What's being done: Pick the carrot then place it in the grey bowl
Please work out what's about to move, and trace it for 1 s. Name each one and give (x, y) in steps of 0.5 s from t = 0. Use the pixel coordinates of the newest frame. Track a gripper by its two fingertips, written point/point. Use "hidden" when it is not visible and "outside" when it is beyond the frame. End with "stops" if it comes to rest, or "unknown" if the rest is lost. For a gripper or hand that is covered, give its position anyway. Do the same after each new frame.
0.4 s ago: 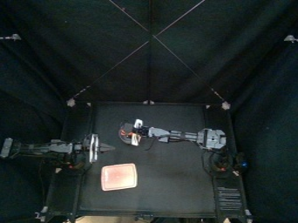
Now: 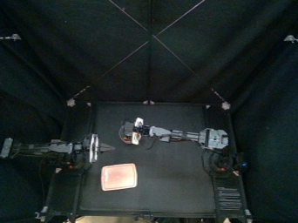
right gripper: (122, 126)/(120, 136) (139, 113)/(136, 122) (162, 134)/(161, 144)

